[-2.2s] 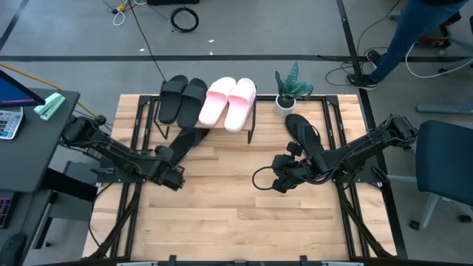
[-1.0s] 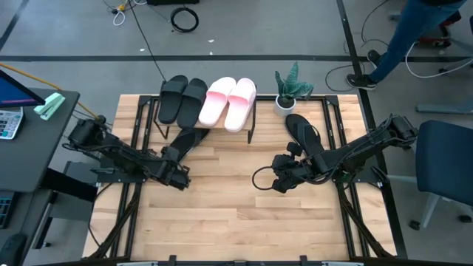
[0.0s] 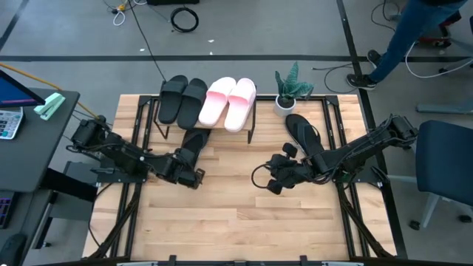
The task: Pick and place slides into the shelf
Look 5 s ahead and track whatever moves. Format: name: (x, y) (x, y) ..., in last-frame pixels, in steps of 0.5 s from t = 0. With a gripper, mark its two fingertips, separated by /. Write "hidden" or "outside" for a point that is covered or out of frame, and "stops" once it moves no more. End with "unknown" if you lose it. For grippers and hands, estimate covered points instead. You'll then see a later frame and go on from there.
black flip-flop: (192, 146) (193, 145) (192, 146) (194, 146) (198, 137) (202, 134) (205, 136) stops
robot's left gripper: (192, 165)/(192, 165) (191, 157)/(192, 157) (192, 166)/(192, 166) (195, 162)/(195, 162) (203, 150)/(203, 150) (209, 145)/(210, 145) (212, 155)/(213, 155) (214, 154)/(214, 154) (216, 149)/(217, 150) (220, 159)/(221, 160) (214, 177)/(214, 178)
robot's right gripper: (265, 167)/(267, 163) (240, 172)/(240, 171) (239, 166)/(240, 166) (240, 166)/(240, 166) (239, 164)/(240, 164) (240, 164)/(240, 163) (240, 163)/(240, 163) (240, 163)/(240, 163) (240, 162)/(240, 162) (247, 164)/(247, 163) (280, 161)/(281, 161)

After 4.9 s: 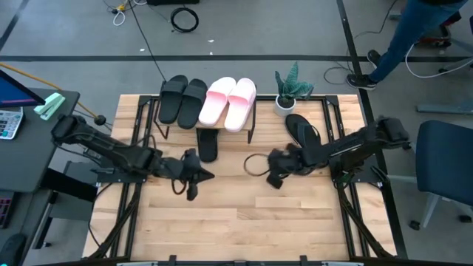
black flip-flop: (307, 140) (307, 140) (307, 140) (307, 140) (307, 140) (307, 140) (306, 140) (304, 141) (291, 155) (269, 169) (254, 165)
robot's right gripper: (271, 167)/(272, 166) (286, 164)/(287, 164) (289, 177)/(290, 176) (300, 164)/(304, 162) (302, 152)/(308, 148) (301, 148)/(308, 145) (300, 142)/(306, 140) (302, 136)/(305, 136) (284, 147)/(284, 147) (260, 186)/(261, 186) (230, 171)/(231, 171)

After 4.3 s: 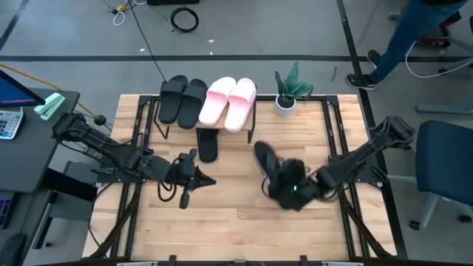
black flip-flop: (275, 171) (260, 167) (245, 162) (236, 159) (236, 160) (236, 160) (235, 157) (232, 143) (232, 132) stops
robot's left gripper: (216, 183)/(216, 183) (214, 181)/(214, 182) (214, 181)/(214, 182) (214, 181)/(214, 182) (214, 181)/(214, 182) (214, 181)/(214, 182) (214, 181)/(214, 182) (214, 181)/(214, 181) (214, 180)/(214, 182) (214, 179)/(214, 180) (209, 167)/(209, 170)
robot's right gripper: (269, 169)/(269, 169) (240, 187)/(240, 187) (231, 162)/(231, 162) (227, 159)/(230, 157) (227, 163)/(230, 160) (237, 186)/(238, 185) (239, 184)/(239, 184) (232, 169)/(232, 169) (231, 148)/(231, 148) (226, 158)/(226, 158) (270, 177)/(271, 176)

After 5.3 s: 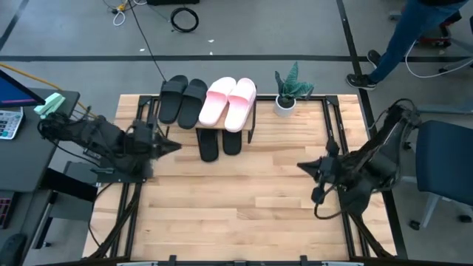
robot's left gripper: (184, 146)/(184, 148) (171, 150)/(171, 152) (175, 154)/(175, 155) (172, 150)/(171, 152) (168, 148)/(167, 150) (167, 148)/(166, 149) (168, 148)/(167, 150) (168, 148)/(167, 150) (175, 155)/(174, 156) (180, 159)/(179, 161) (184, 164)/(183, 166)
robot's right gripper: (297, 163)/(297, 162) (308, 164)/(308, 163) (307, 166)/(308, 166) (295, 186)/(295, 185) (286, 165)/(286, 164) (287, 157)/(286, 156) (293, 153)/(292, 152) stops

